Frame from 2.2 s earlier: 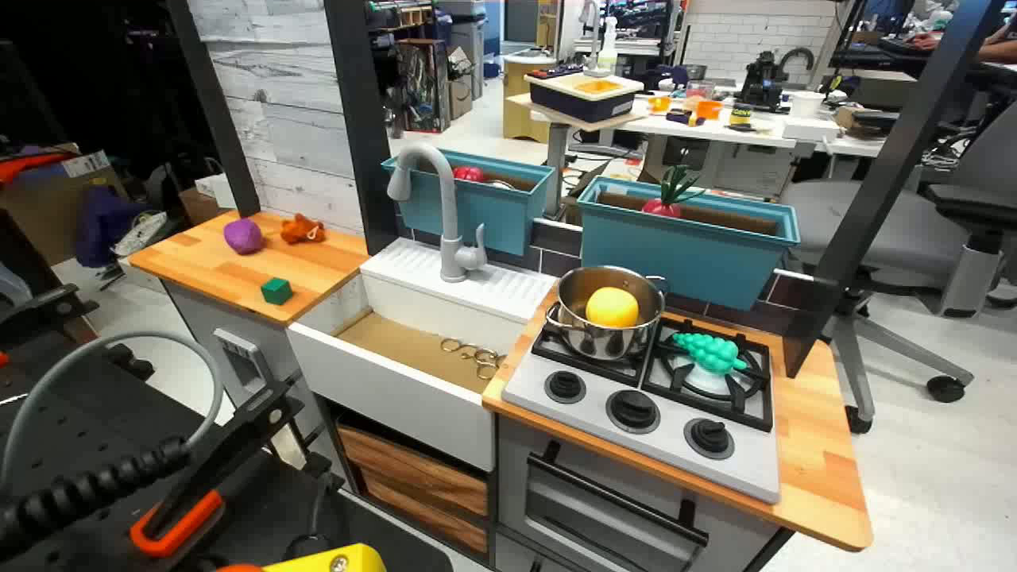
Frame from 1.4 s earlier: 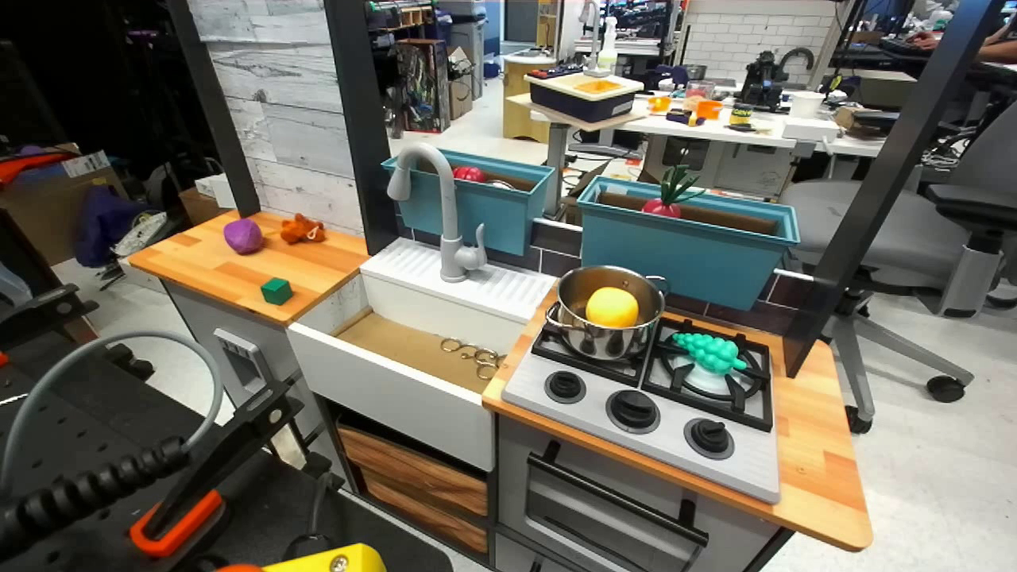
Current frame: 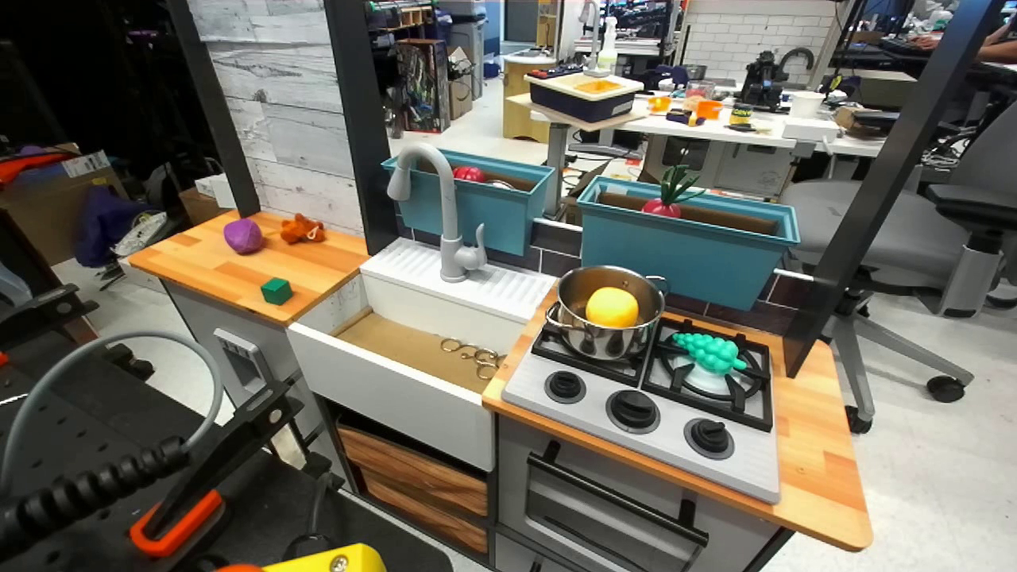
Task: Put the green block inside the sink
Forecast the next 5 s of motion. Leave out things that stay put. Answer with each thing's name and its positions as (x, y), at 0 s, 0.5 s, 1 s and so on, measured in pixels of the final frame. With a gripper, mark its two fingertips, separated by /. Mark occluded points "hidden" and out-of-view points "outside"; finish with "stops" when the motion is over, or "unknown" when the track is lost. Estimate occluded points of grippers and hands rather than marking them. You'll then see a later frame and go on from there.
gripper: outside outside outside outside (255, 94)/(174, 102) (307, 191)/(242, 196) (312, 242)/(251, 247) (314, 255)/(256, 259) (313, 275)/(256, 278) (308, 291)/(262, 292) (298, 292)/(278, 292)

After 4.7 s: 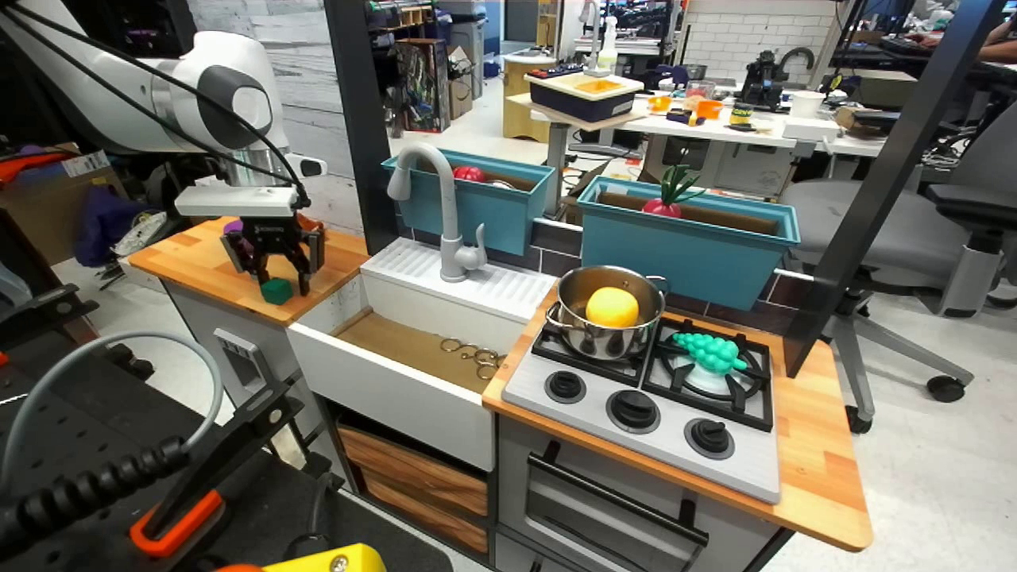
green block: (277, 291) (278, 291) (272, 259) (277, 235) (308, 229) (360, 251) (417, 285) (453, 322) (468, 352) (476, 374) (480, 374)
gripper: (305, 294)/(269, 294) (297, 292)/(277, 292) (293, 279)/(273, 278) (293, 227)/(274, 226) (325, 222)/(307, 220) (384, 258)/(366, 254) (438, 288)/(419, 283) (476, 327)/(457, 322) (492, 355)/(473, 351) (493, 379)/(475, 375) (498, 371)/(470, 367)

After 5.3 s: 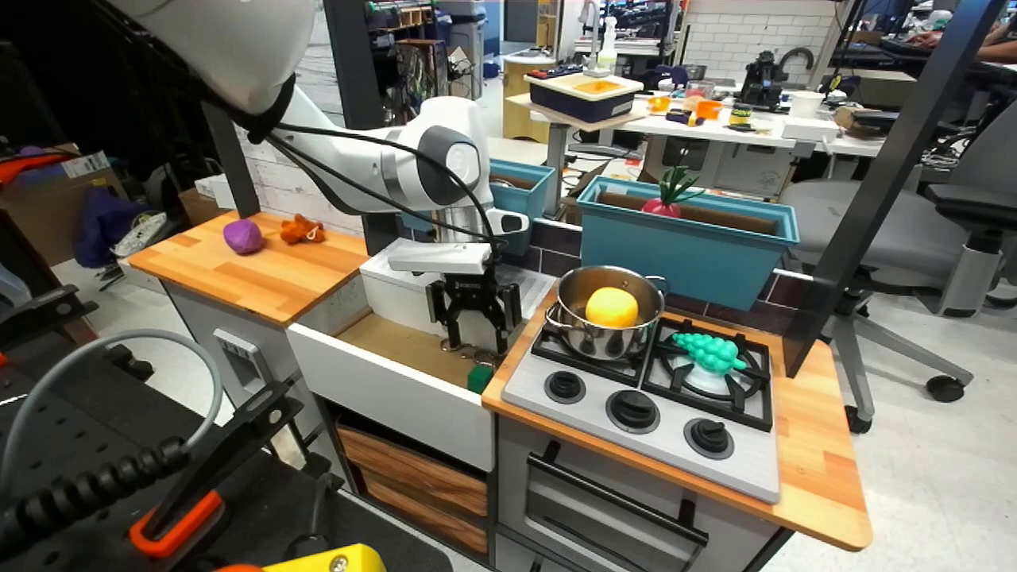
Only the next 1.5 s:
gripper: (500, 354)/(458, 349) (476, 330)/(428, 324) (438, 314)/(391, 307) (384, 283)/(335, 276)

